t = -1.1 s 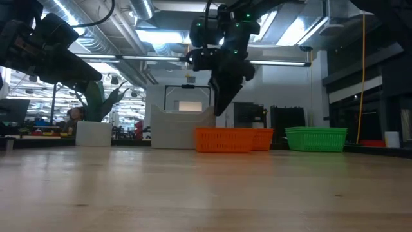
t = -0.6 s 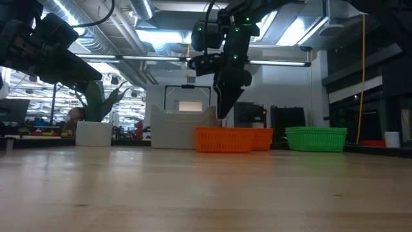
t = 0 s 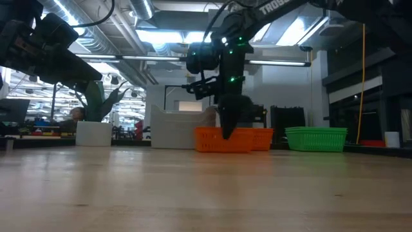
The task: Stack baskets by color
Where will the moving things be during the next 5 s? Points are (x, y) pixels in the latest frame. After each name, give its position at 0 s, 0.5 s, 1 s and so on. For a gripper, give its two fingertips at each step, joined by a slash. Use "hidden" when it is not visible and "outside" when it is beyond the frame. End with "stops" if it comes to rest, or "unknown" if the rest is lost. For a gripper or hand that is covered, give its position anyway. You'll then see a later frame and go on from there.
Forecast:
orange plastic basket: (224, 140) (253, 104) (255, 105) (251, 117) (248, 116) (249, 119) (250, 123) (251, 128) (253, 132) (254, 137) (256, 137)
orange plastic basket: (248, 139) (248, 139) (248, 139) (247, 139) (246, 139) (247, 139) (249, 139) (251, 139) (252, 140) (254, 140) (256, 139)
robot's right gripper: (222, 143)/(220, 141) (268, 100)/(268, 100) (245, 101)/(245, 101) (248, 118)/(248, 118) (248, 117)/(248, 117) (246, 114)/(246, 114) (247, 123)/(247, 123) (253, 125)/(253, 125) (255, 125)/(255, 124) (245, 125)/(244, 126) (244, 137)/(244, 137)

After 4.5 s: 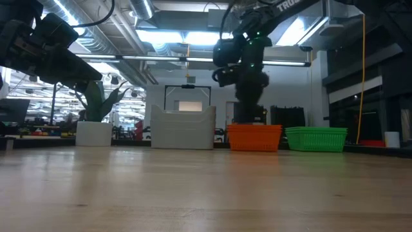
robot's right gripper: (245, 125)/(244, 126) (244, 137)/(244, 137) (247, 137)/(247, 137) (260, 125)/(261, 127) (297, 119)/(296, 123) (312, 95)/(308, 100) (319, 85)/(315, 90) (329, 65)/(324, 71) stops

